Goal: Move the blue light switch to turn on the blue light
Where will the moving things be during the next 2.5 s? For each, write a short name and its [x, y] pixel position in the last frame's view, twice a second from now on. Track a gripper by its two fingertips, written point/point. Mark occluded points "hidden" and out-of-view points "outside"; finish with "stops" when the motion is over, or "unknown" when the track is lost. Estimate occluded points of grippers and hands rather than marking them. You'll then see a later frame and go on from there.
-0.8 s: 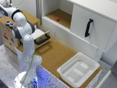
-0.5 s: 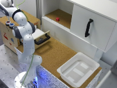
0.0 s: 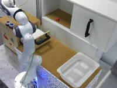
gripper: [11, 18]/[11, 18] [11, 19]/[11, 19] [13, 20]/[13, 20] [12, 16]/[12, 16] [13, 16]/[11, 15] [18, 18]/[12, 16]

